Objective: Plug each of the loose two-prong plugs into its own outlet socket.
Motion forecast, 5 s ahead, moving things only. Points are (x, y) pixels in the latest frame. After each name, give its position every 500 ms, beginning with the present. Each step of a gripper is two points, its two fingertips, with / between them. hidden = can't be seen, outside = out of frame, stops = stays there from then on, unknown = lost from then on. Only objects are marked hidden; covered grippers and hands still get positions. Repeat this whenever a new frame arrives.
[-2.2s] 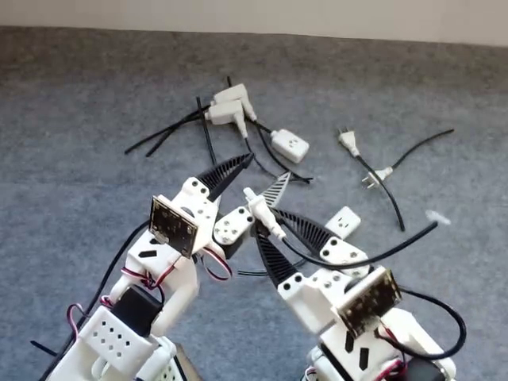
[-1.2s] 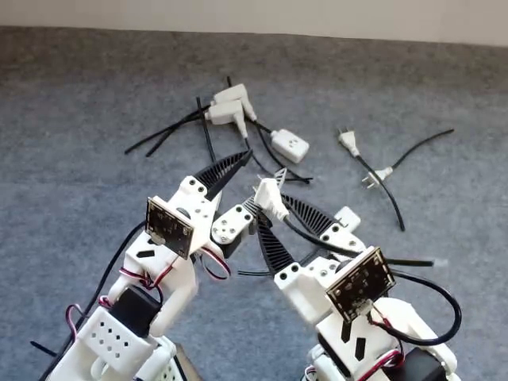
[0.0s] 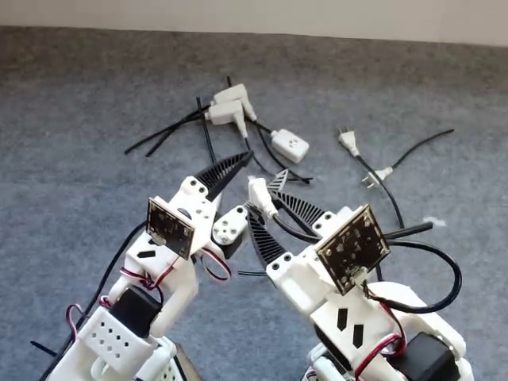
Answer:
white two-prong plug with black cord: (263, 198) (260, 196) (260, 196) (263, 200) (275, 228) (304, 295) stops
left gripper: (253, 152)/(287, 169) (253, 151)/(287, 169) (254, 152)/(289, 170) (252, 152)/(288, 170) (248, 149)/(283, 166) (249, 150)/(283, 167) (179, 167)/(212, 171) (156, 170)/(188, 170) (148, 171)/(179, 170) (150, 171)/(181, 170) (153, 171)/(184, 171)
right gripper: (247, 206)/(271, 190) (249, 203)/(269, 190) (251, 204)/(269, 192) (255, 213)/(269, 205) (260, 223)/(267, 220) (260, 225)/(265, 221) (313, 241)/(319, 237) (326, 245)/(333, 241) (324, 247)/(335, 244) (311, 256)/(329, 253) (299, 274)/(323, 270)

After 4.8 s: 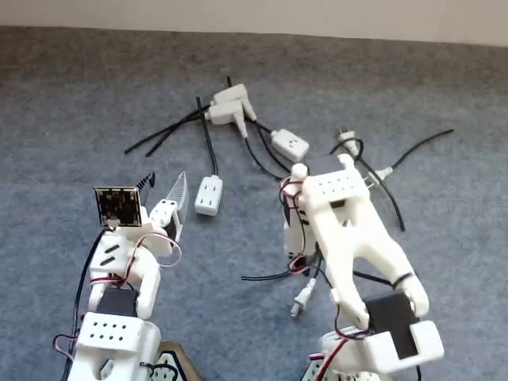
white two-prong plug with black cord: (304, 295) (304, 295) (304, 295) (304, 295) (301, 291) (299, 252) (296, 159) (260, 132) (263, 126) (266, 174) (282, 211)
left gripper: (153, 171)/(184, 171) (153, 171)/(184, 171) (153, 171)/(184, 171) (159, 171)/(190, 172) (161, 171)/(192, 173) (163, 172)/(194, 174) (171, 173)/(202, 176) (188, 174)/(218, 178) (230, 174)/(261, 186) (254, 173)/(287, 198) (267, 174)/(291, 211)
right gripper: (302, 264)/(325, 261) (295, 287)/(320, 283) (294, 295)/(317, 296) (294, 298)/(314, 301) (294, 294)/(309, 296) (292, 254)/(307, 253) (290, 166)/(304, 158) (251, 136)/(266, 127) (249, 123)/(266, 114) (251, 168)/(269, 159) (266, 204)/(281, 196)

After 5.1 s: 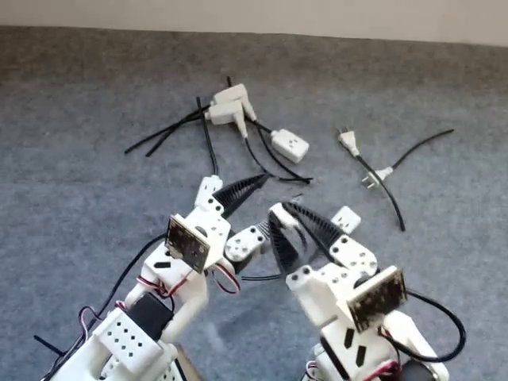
white two-prong plug with black cord: (286, 217) (282, 218) (278, 218) (264, 208) (250, 198) (235, 193) (217, 196) (204, 197) (210, 192) (208, 190) (204, 193)
left gripper: (269, 175)/(291, 214) (260, 168)/(287, 196) (251, 162)/(283, 179) (184, 181)/(214, 188) (118, 199)/(146, 198) (78, 210)/(105, 204) stops
right gripper: (270, 211)/(283, 202) (268, 214)/(283, 205) (267, 217)/(282, 208) (256, 210)/(268, 200) (245, 203)/(254, 191) (232, 201)/(238, 188) (216, 204)/(221, 191) (204, 205)/(208, 192) (210, 200)/(214, 187) (207, 198)/(212, 185) (204, 200)/(209, 187)

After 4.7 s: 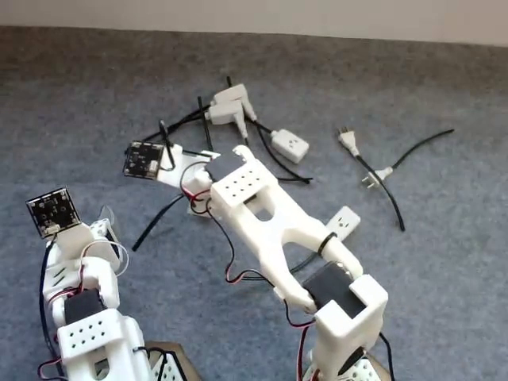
white two-prong plug with black cord: (205, 190) (204, 194) (200, 184) (202, 181) (203, 181) (205, 181) (215, 183) (225, 184) (223, 176) (222, 168) (225, 158)
white outlet socket with black cord: (206, 195) (206, 195) (204, 192) (205, 191) (205, 190) (207, 191) (219, 193) (231, 194) (235, 185) (240, 176) (246, 164)
right gripper: (204, 198)/(210, 185) (203, 201)/(209, 188) (199, 191)/(204, 179) (201, 188)/(207, 176) (202, 188)/(208, 175) (204, 188)/(210, 176) (214, 190)/(221, 178) (223, 192)/(232, 180) (222, 184)/(232, 173) (222, 176)/(233, 166) (225, 166)/(238, 157)

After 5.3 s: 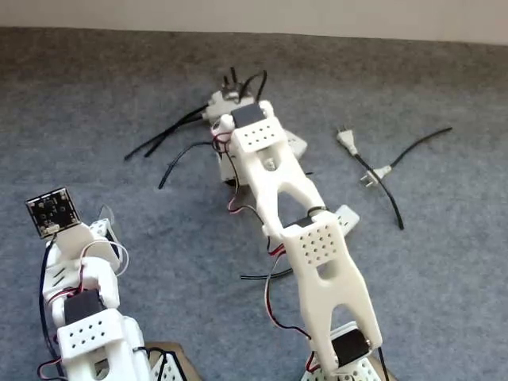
white two-prong plug with black cord: (233, 150) (209, 84) (210, 98) (204, 110) (198, 121) (193, 132) stops
white outlet socket with black cord: (251, 155) (225, 88) (224, 102) (217, 106) (210, 110) (203, 114) stops
white outlet socket with black cord: (340, 227) (340, 227) (340, 227) (340, 227) (340, 227) (340, 227) (340, 227) (340, 227) (348, 231) (356, 234) (356, 233)
left gripper: (78, 210)/(105, 205) (78, 210)/(105, 205) (78, 210)/(105, 205) (81, 210)/(109, 204) (85, 209)/(113, 204) (88, 208)/(117, 203) (91, 210)/(119, 206) (105, 211)/(133, 210) stops
right gripper: (231, 159)/(244, 151) (210, 92)/(222, 83) (209, 106)/(223, 97) (266, 123)/(286, 117) (323, 140)/(350, 138) (379, 157)/(413, 159) (342, 214)/(369, 221) (335, 217)/(358, 231) (343, 220)/(365, 233) (351, 222)/(372, 234) (350, 220)/(370, 232)

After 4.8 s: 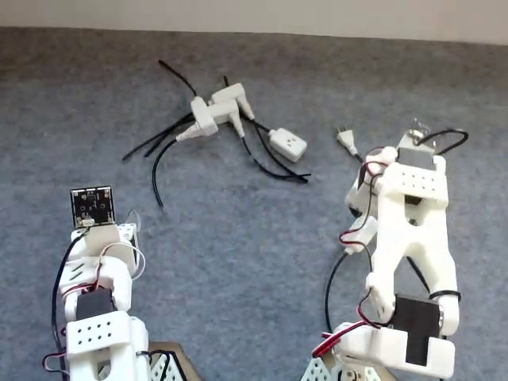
white outlet socket with black cord: (361, 237) (347, 228) (334, 220) (248, 207) (205, 207) (205, 211) (208, 211) stops
white two-prong plug with black cord: (349, 144) (349, 144) (349, 144) (349, 144) (349, 144) (349, 144) (349, 144) hidden (349, 144) (345, 143) (339, 141)
left gripper: (105, 211)/(133, 210) (105, 211)/(133, 210) (105, 211)/(133, 210) (81, 219)/(108, 215) (67, 224)/(93, 219) stops
right gripper: (356, 223)/(376, 235) (342, 216)/(362, 227) (327, 209)/(347, 219) (239, 200)/(261, 204) (193, 202)/(218, 203) (204, 203)/(231, 201) (227, 197)/(253, 191) (285, 175)/(312, 171) (354, 158)/(382, 160) (367, 153)/(391, 155) (345, 148)/(368, 146)

